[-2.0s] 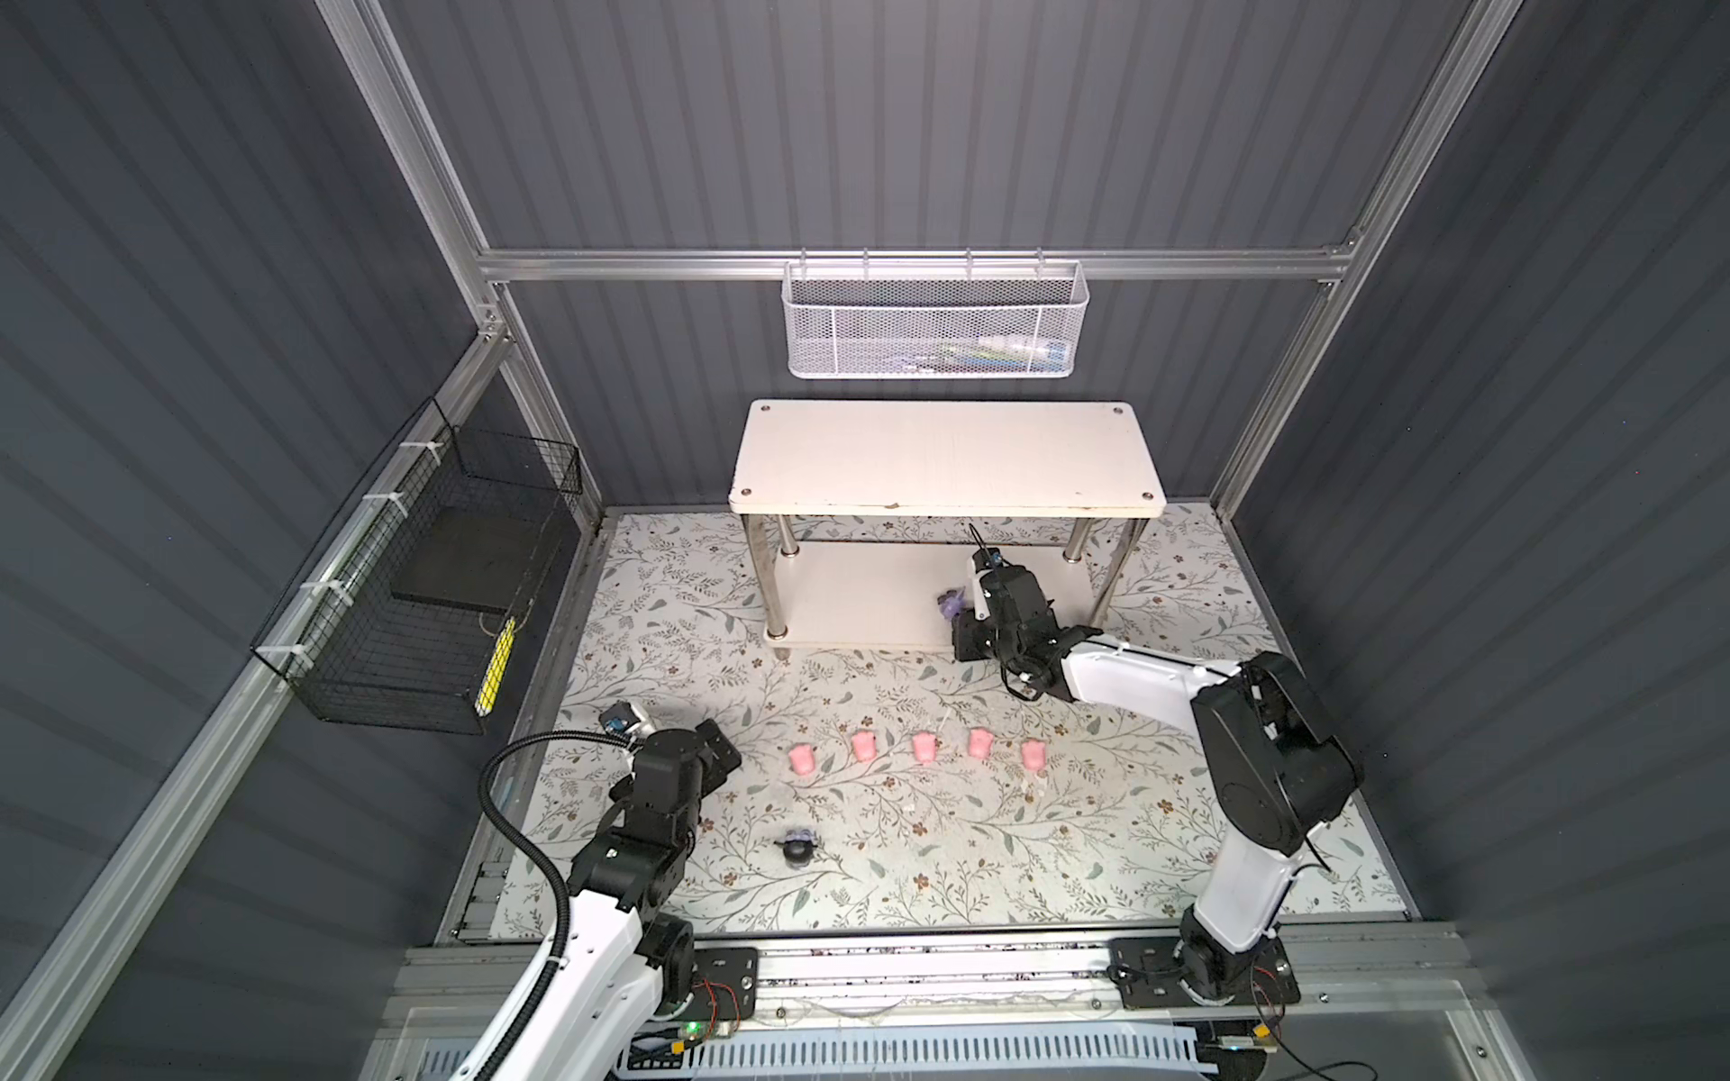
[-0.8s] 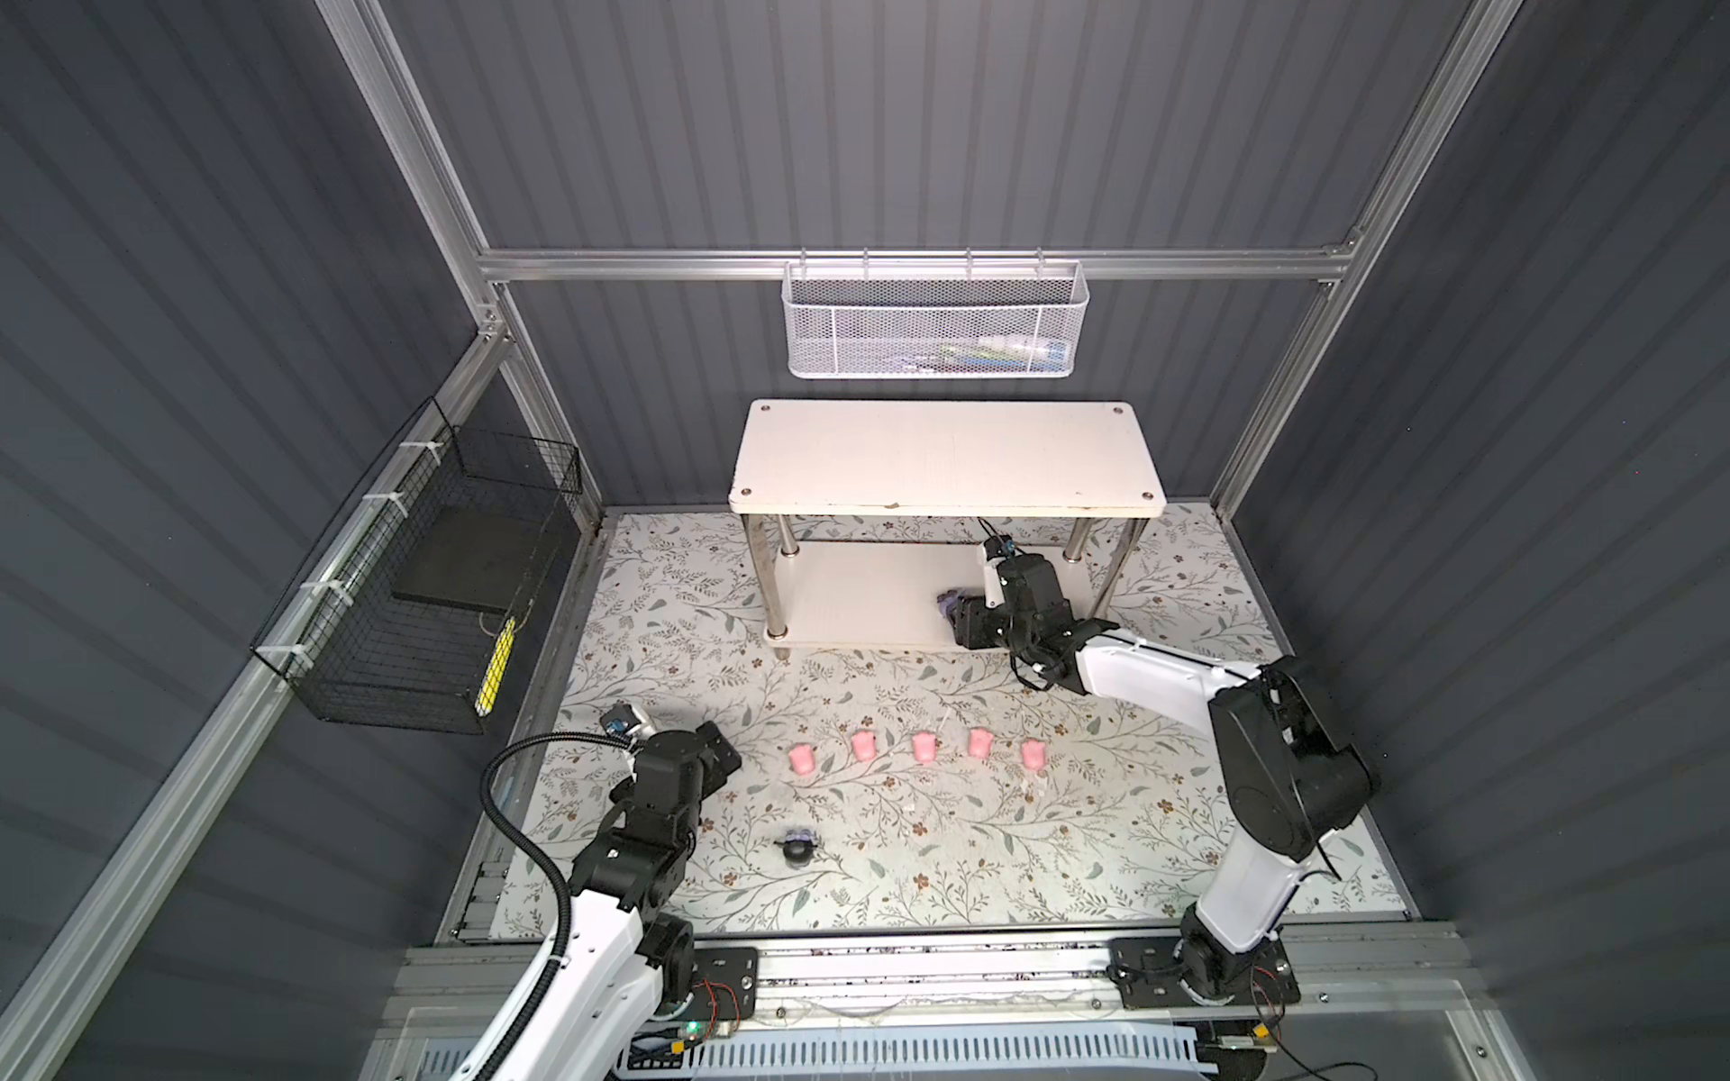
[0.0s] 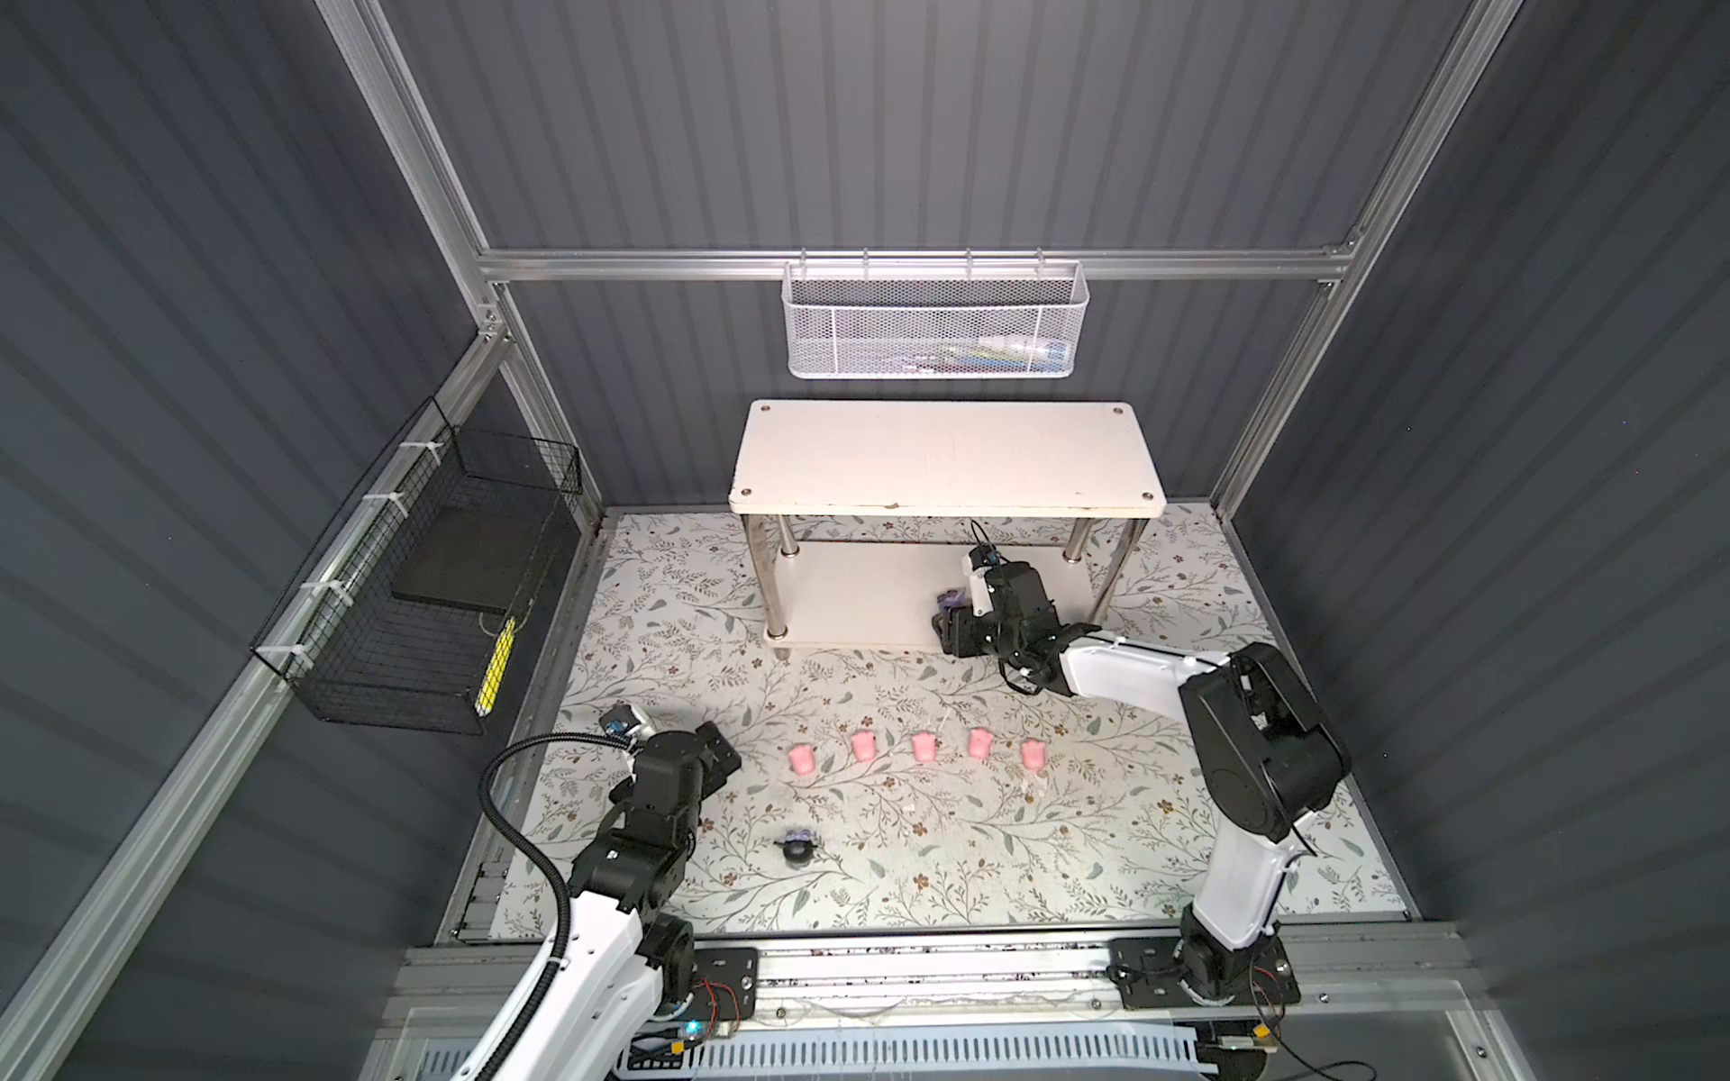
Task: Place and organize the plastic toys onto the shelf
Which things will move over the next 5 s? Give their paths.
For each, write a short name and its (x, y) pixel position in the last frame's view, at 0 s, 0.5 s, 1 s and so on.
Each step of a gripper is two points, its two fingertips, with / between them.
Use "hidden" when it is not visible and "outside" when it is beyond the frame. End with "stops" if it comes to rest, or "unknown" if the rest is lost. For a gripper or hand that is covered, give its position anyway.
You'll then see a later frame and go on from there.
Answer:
robot's left gripper: (652, 769)/(712, 727) (652, 768)/(712, 726) (652, 770)/(712, 729) (671, 780)/(731, 743) (703, 806)/(759, 767) (705, 821)/(764, 775) (733, 807)/(803, 781) (754, 819)/(830, 805) (751, 838)/(826, 823) (761, 840)/(831, 827) (770, 840)/(830, 830)
robot's right gripper: (931, 623)/(965, 620) (922, 628)/(955, 624) (925, 626)/(962, 622) (954, 647)/(995, 642) (975, 676)/(1017, 671) (978, 684)/(1020, 679) (974, 682)/(1016, 676) (972, 686)/(1015, 679) stops

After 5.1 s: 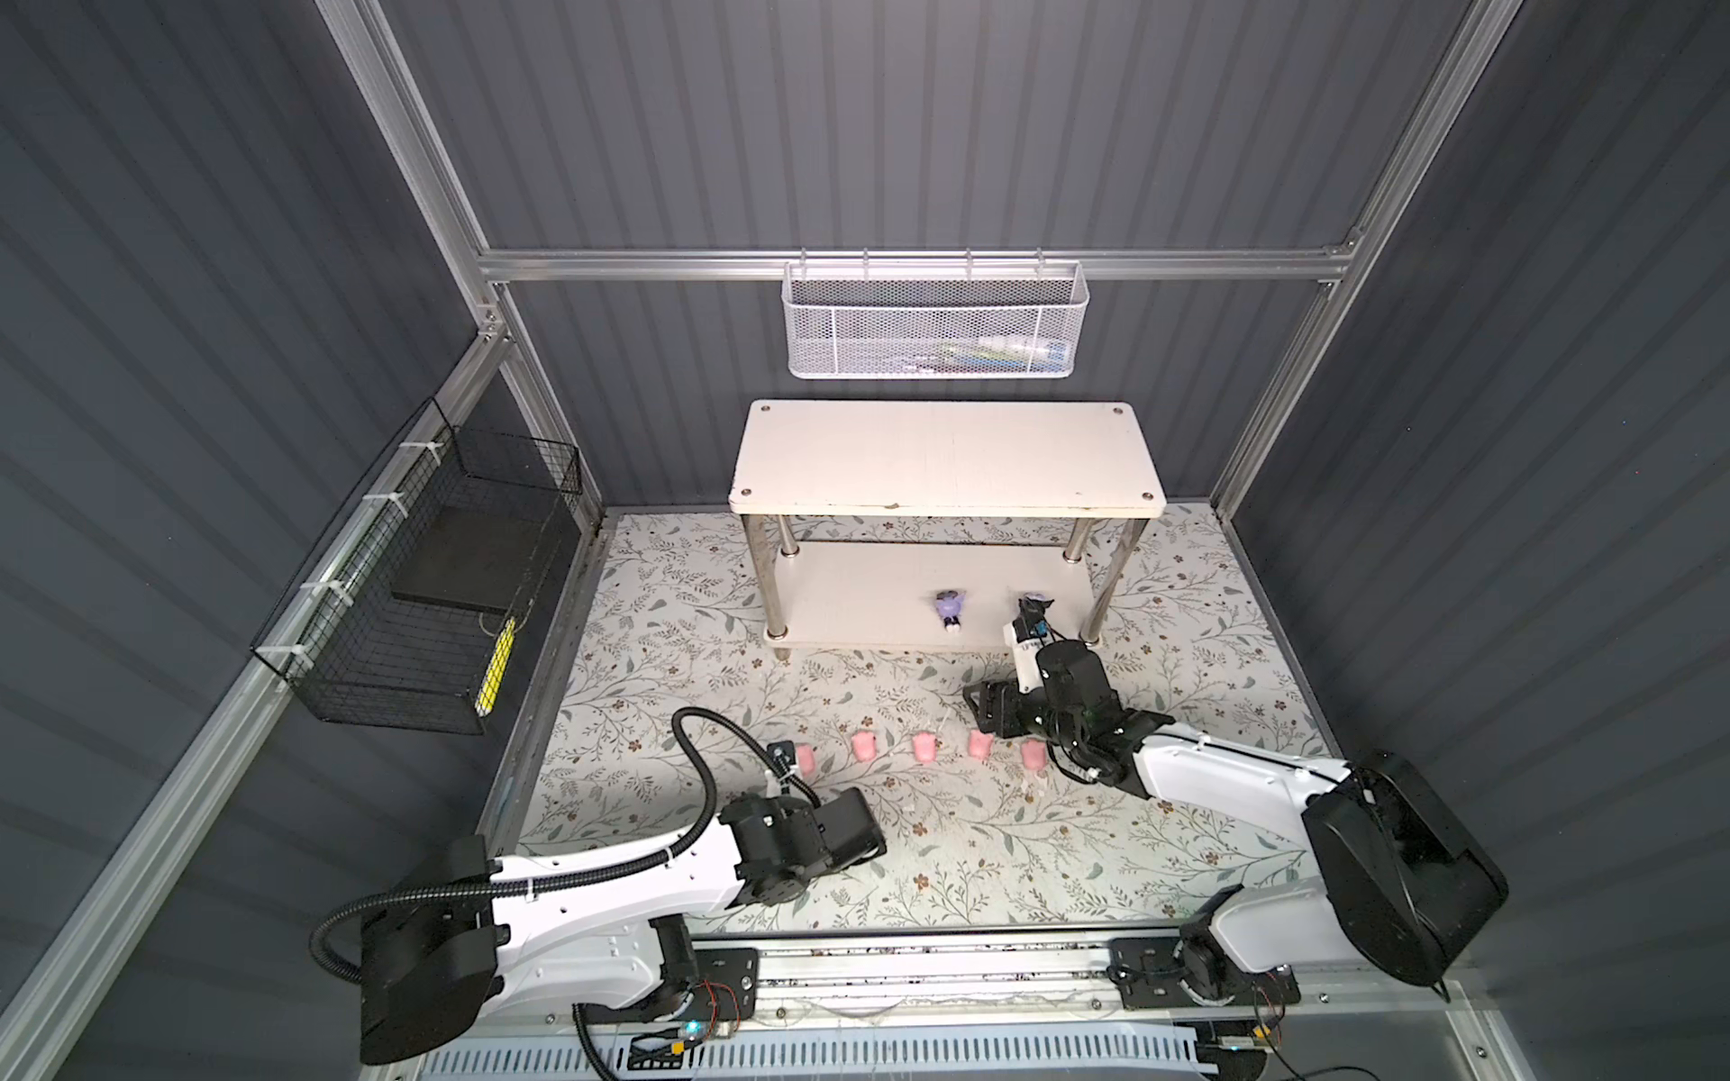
robot's left gripper: (771, 840)/(829, 831) (775, 840)/(826, 832) (783, 840)/(818, 835) (783, 838)/(812, 834) (803, 800)/(835, 795) (822, 732)/(853, 725) (853, 648)/(881, 642) (857, 615)/(884, 610) stops
robot's right gripper: (964, 694)/(1005, 688) (964, 693)/(1005, 688) (963, 695)/(1005, 689) (962, 695)/(1003, 689) (961, 693)/(1002, 688) (964, 683)/(1006, 677) (978, 685)/(1021, 678) (991, 684)/(1035, 677) stops

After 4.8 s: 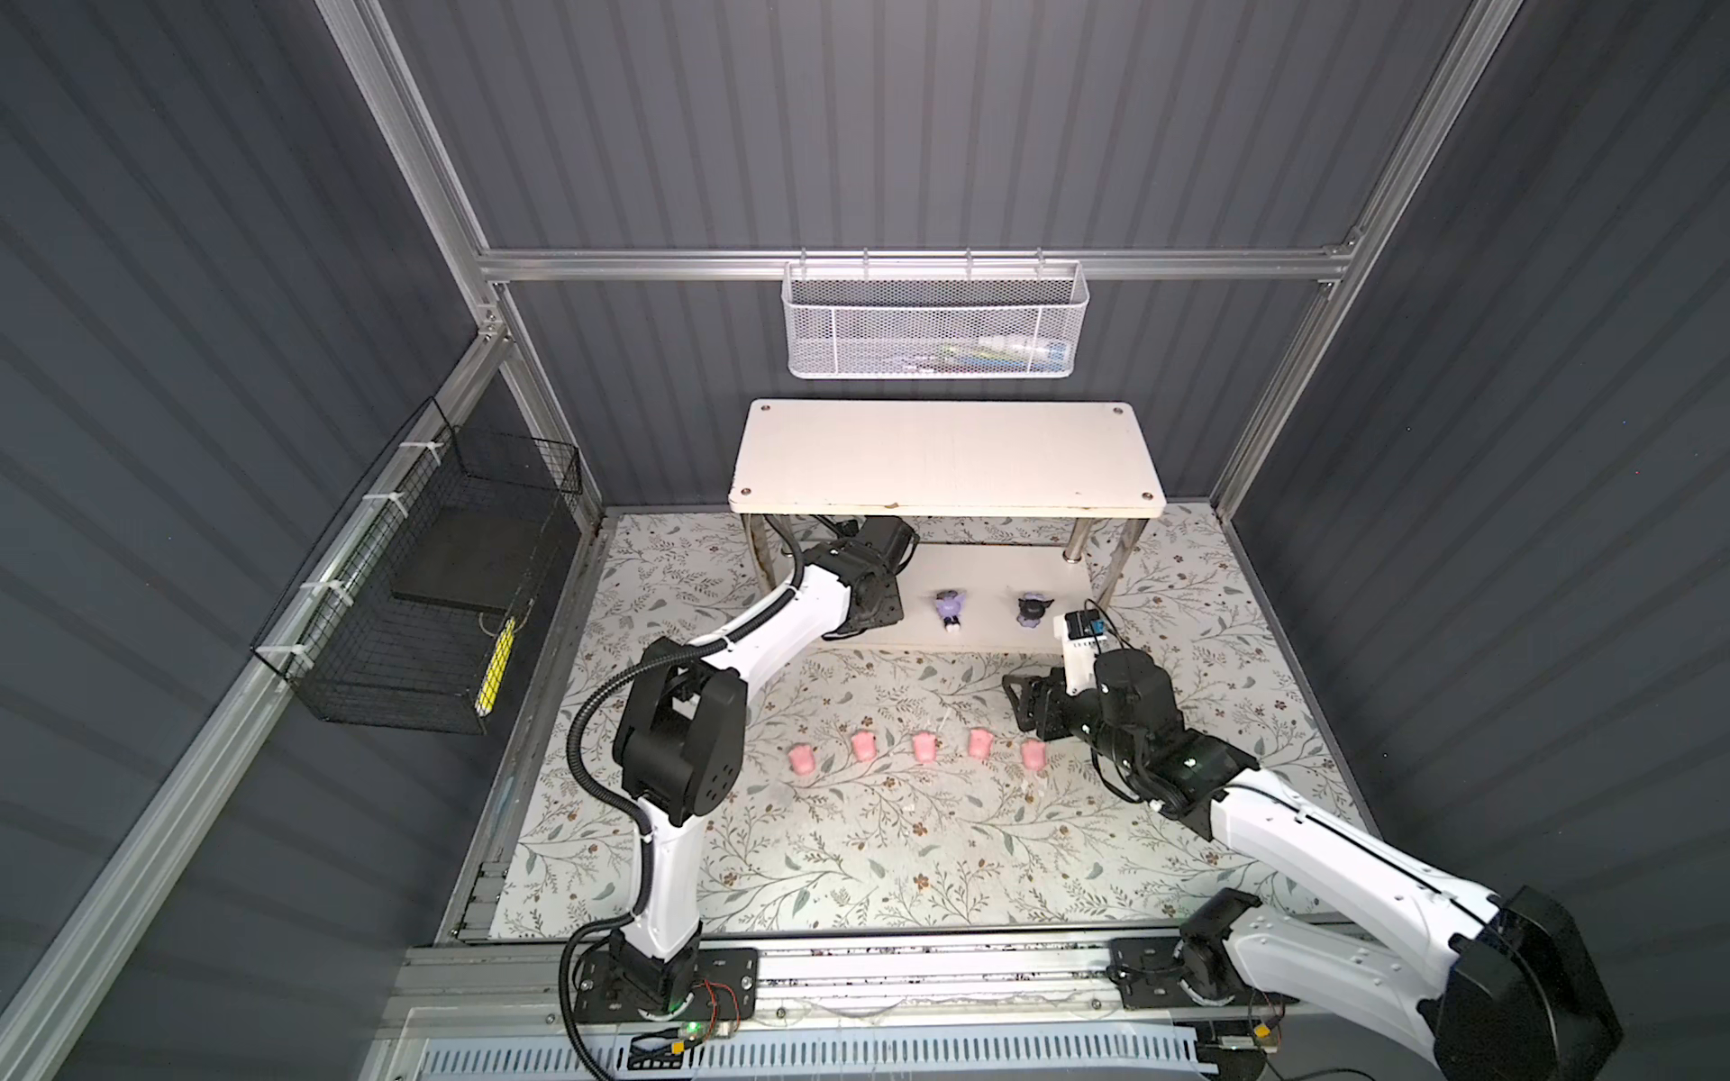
robot's left gripper: (852, 613)/(878, 608) (851, 615)/(877, 609) (853, 615)/(878, 610) (853, 615)/(878, 610) (852, 619)/(877, 613) (847, 621)/(874, 616) (844, 618)/(870, 611) (844, 623)/(869, 616) (844, 592)/(870, 583) (863, 618)/(889, 610) (854, 679)/(882, 673)

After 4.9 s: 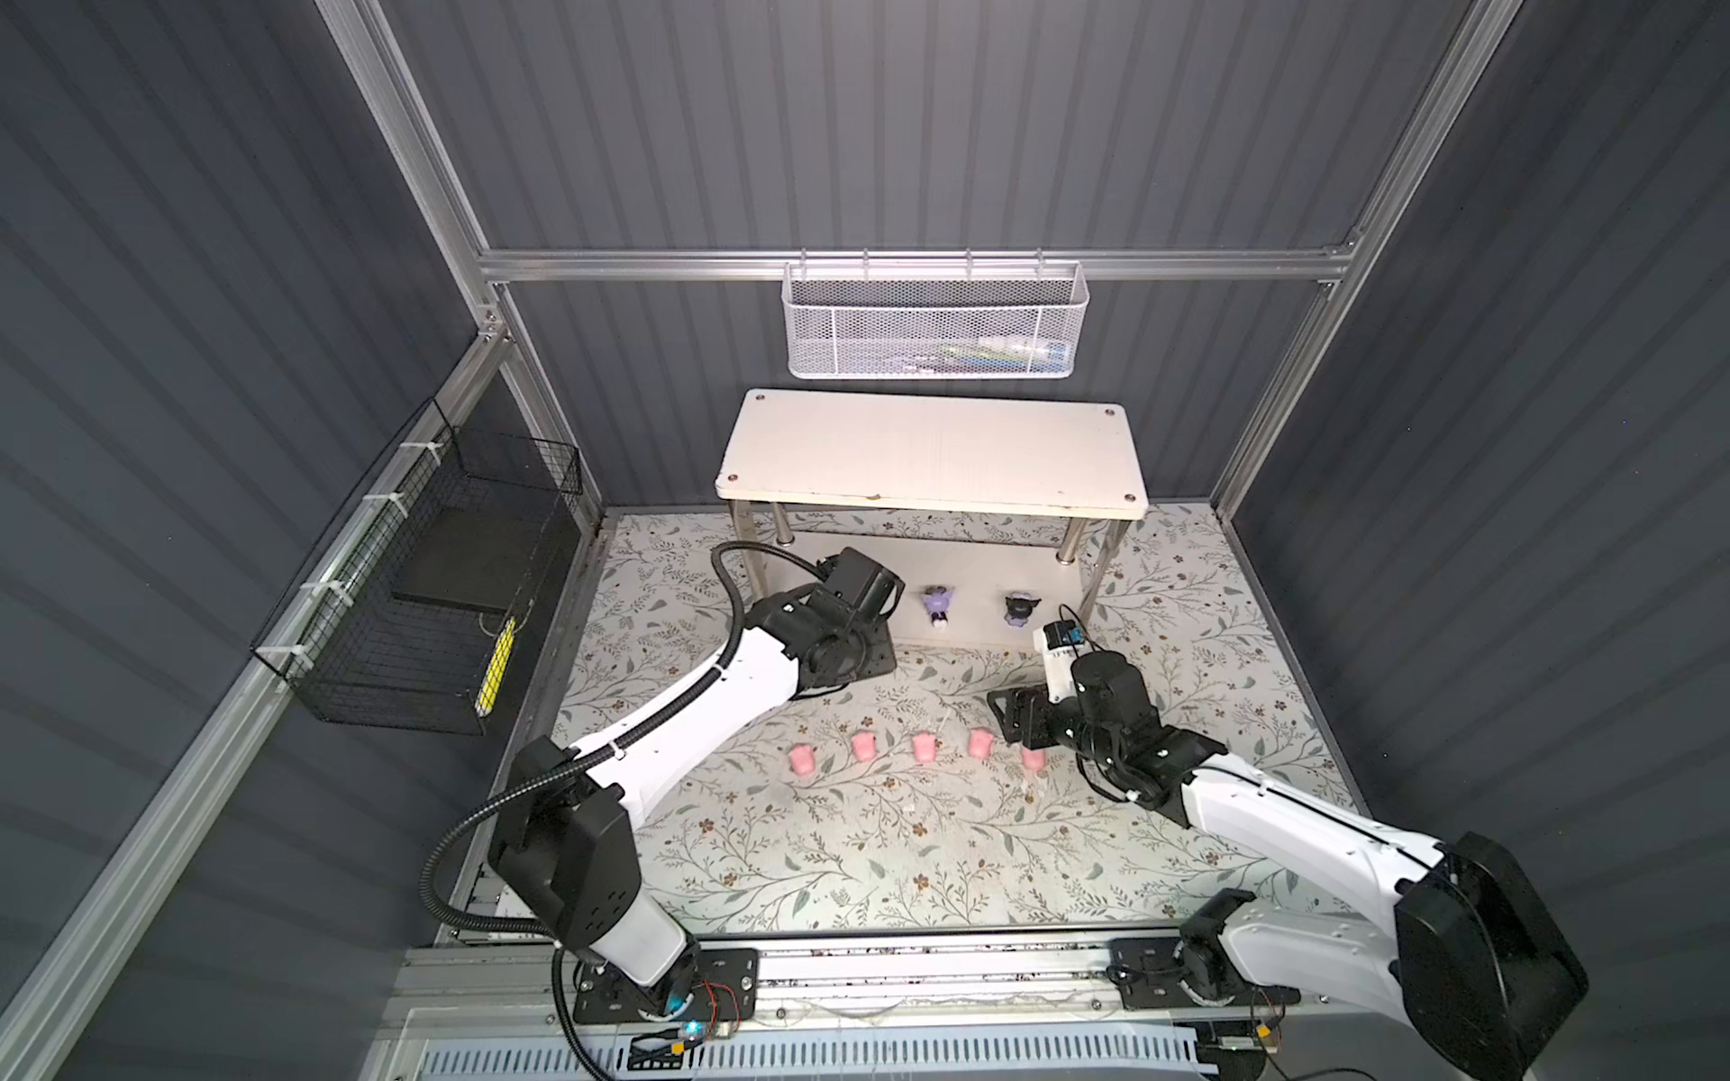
robot's left gripper: (856, 661)/(883, 654) (864, 785)/(894, 783) (859, 831)/(889, 832) (854, 828)/(895, 831) (834, 819)/(893, 824) (837, 814)/(897, 828) (841, 824)/(899, 842) (849, 821)/(903, 845) (855, 819)/(900, 842) (857, 820)/(892, 837) (865, 808)/(894, 822)

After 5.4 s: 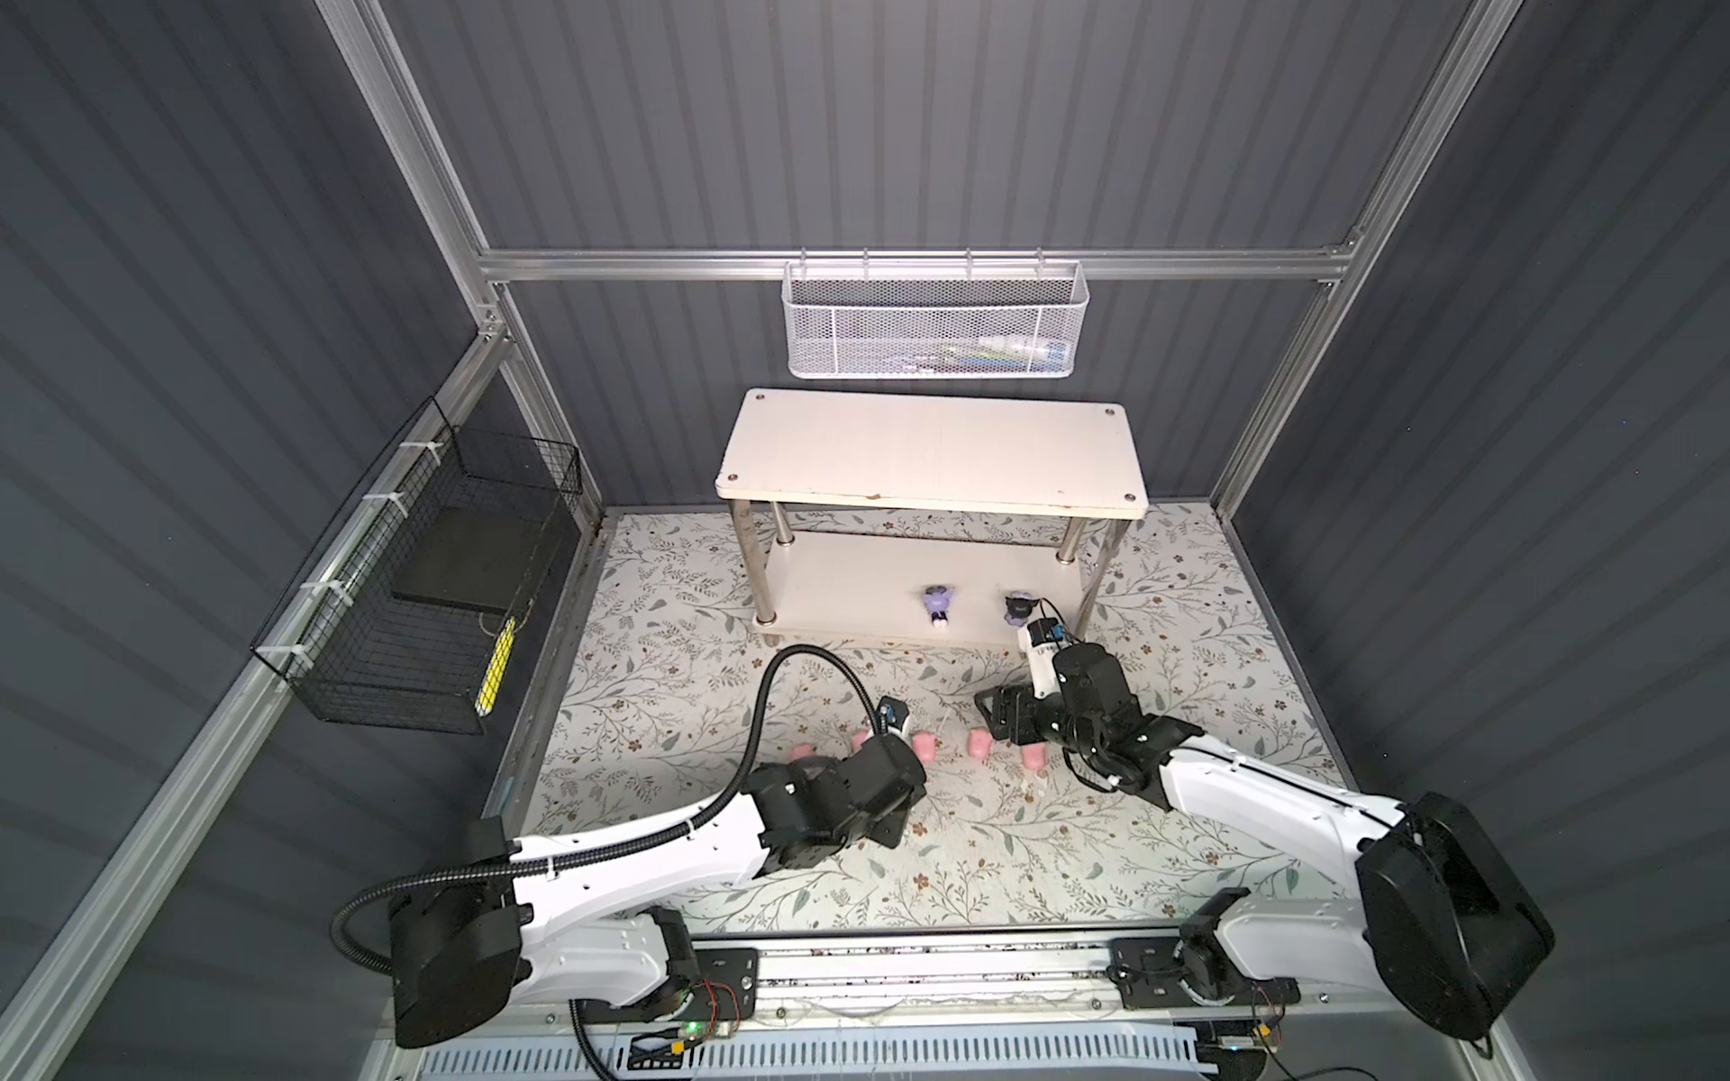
robot's left gripper: (879, 782)/(905, 794) (880, 731)/(908, 740) (861, 638)/(888, 640) (856, 606)/(881, 606) (858, 592)/(882, 591) stops

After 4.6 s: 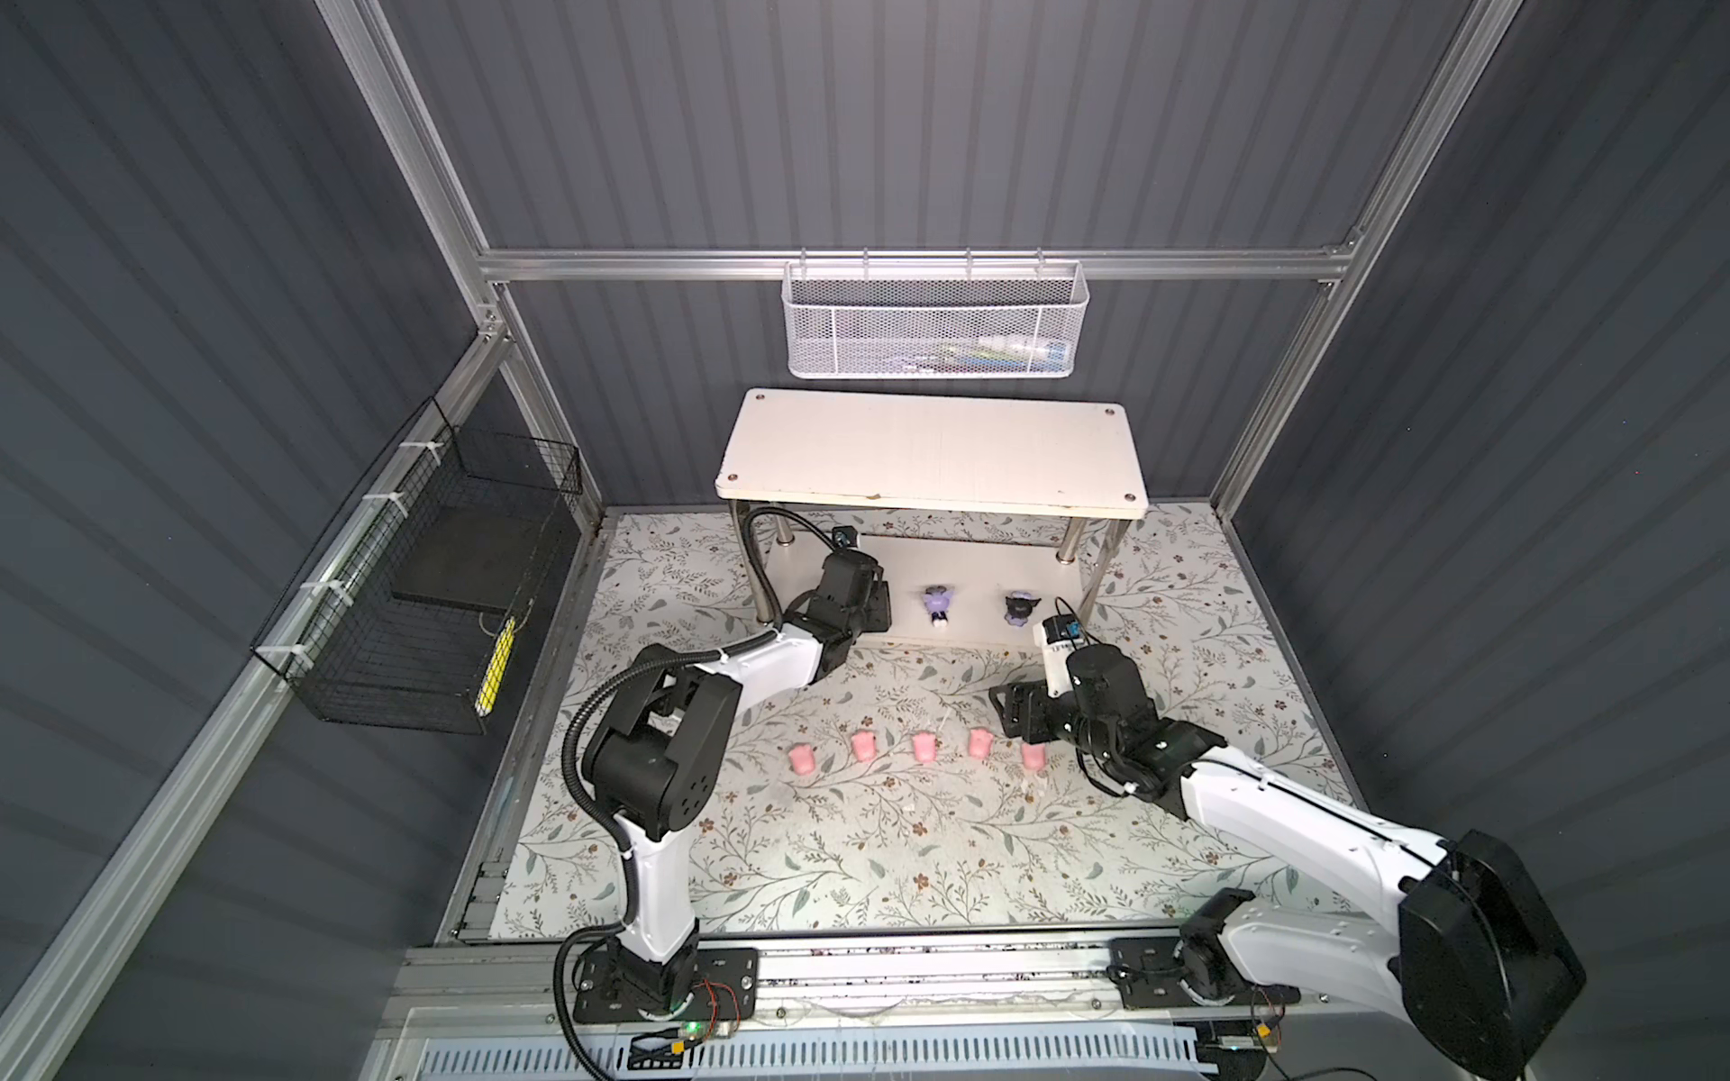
robot's left gripper: (848, 592)/(882, 590) (852, 588)/(890, 587) (848, 579)/(892, 577) (825, 605)/(872, 602) (777, 639)/(828, 633) (764, 655)/(814, 647) stops
robot's right gripper: (990, 693)/(1036, 687) (990, 694)/(1036, 688) (990, 694)/(1036, 688) (991, 691)/(1037, 685) (1005, 697)/(1051, 691) (1030, 750)/(1077, 750) (1020, 778)/(1067, 778) (1015, 761)/(1054, 760) (1018, 761)/(1047, 760) (1025, 755)/(1042, 754) (1090, 692)/(1110, 692)

